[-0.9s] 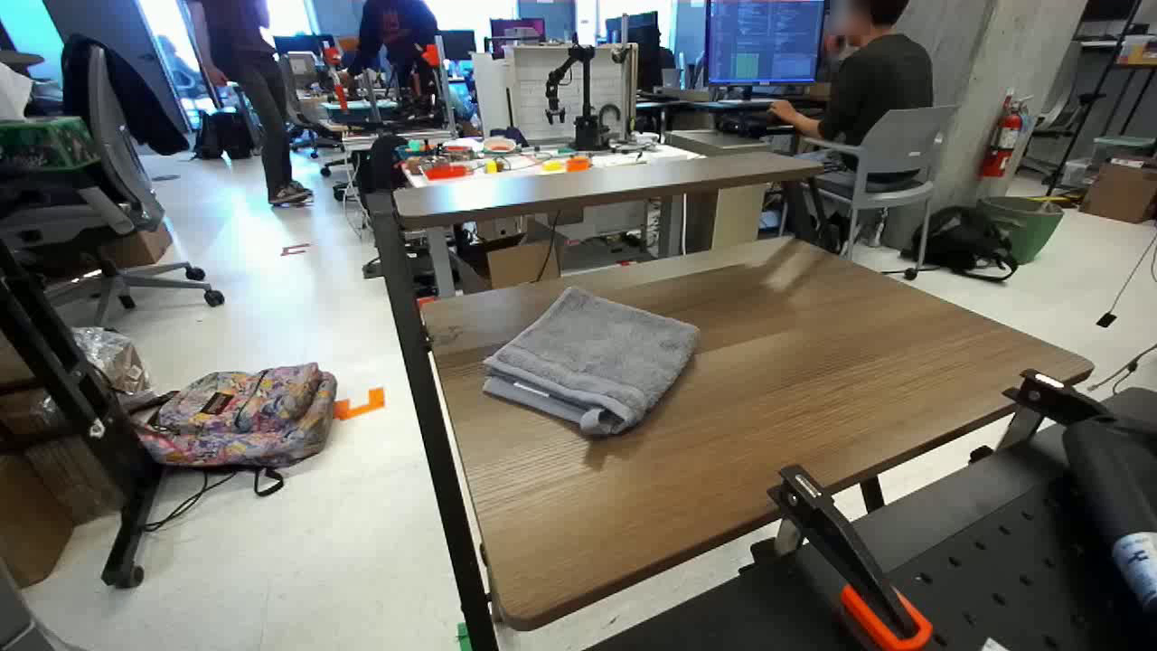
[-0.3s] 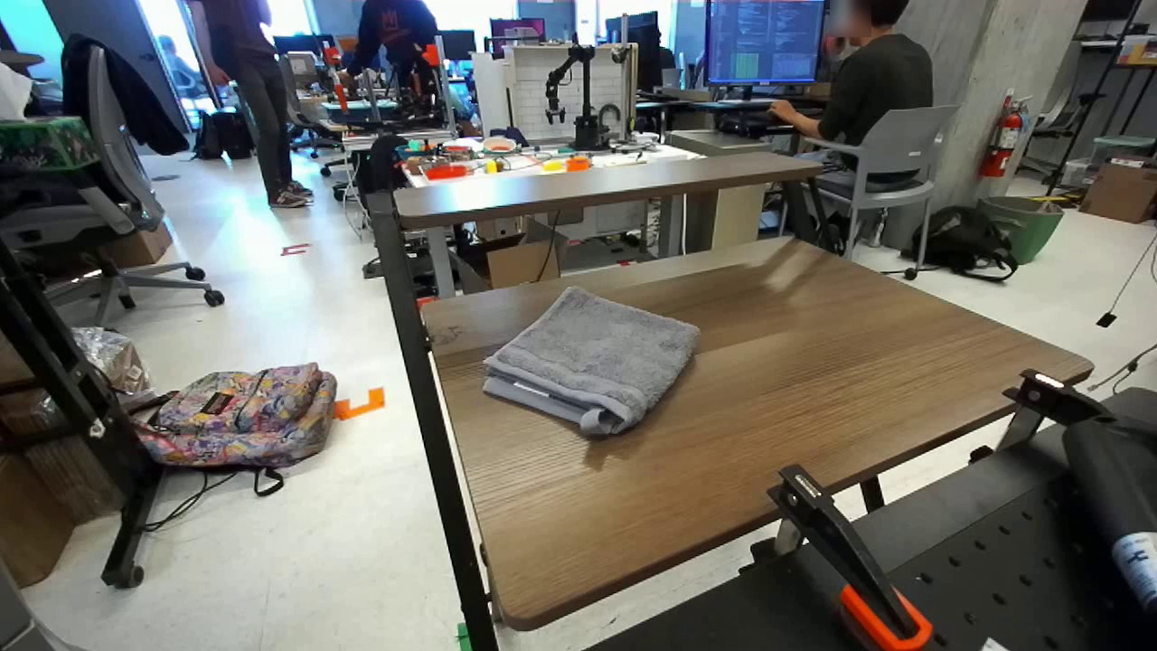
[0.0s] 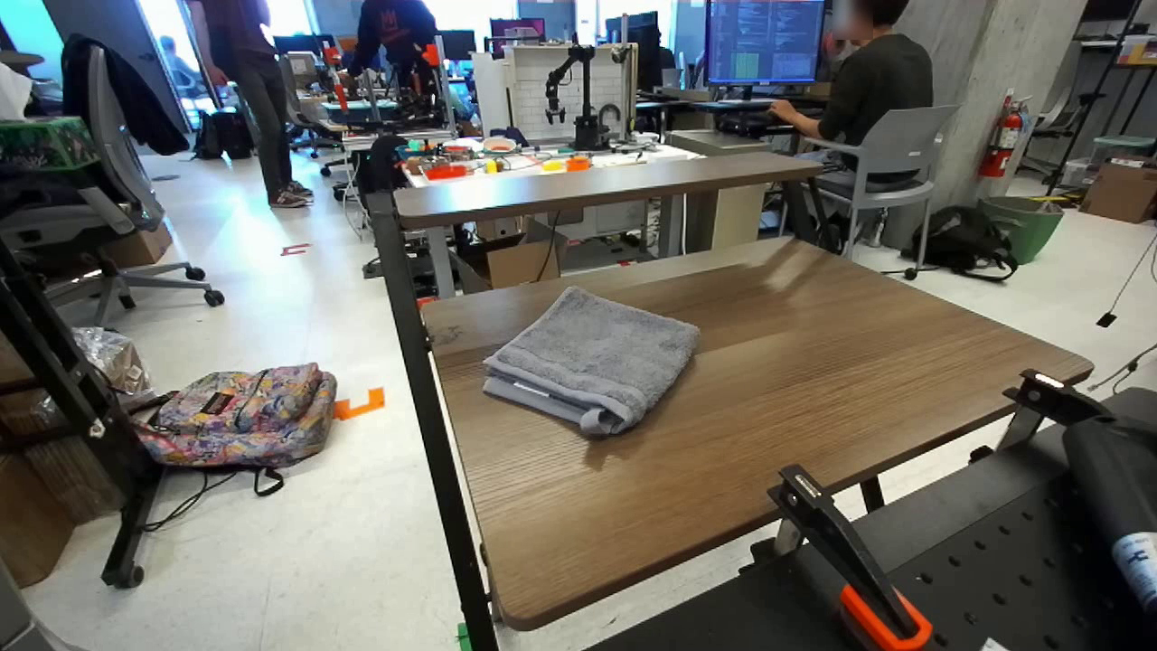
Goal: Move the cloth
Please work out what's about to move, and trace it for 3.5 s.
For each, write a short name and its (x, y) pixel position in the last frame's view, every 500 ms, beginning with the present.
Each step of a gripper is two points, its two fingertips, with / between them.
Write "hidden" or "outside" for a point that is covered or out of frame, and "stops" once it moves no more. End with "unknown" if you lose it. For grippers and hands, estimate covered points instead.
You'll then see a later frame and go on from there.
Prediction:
folded gray towel: (593, 358) (593, 358) (593, 358) (593, 358) (600, 357) (627, 352) (702, 337) (786, 318)
gripper: outside (635, 90)/(522, 79) (637, 230)/(546, 242) (632, 303)/(550, 319) (631, 340)/(554, 358) (666, 337)/(594, 355) (744, 326)/(675, 343) (835, 308)/(765, 321)

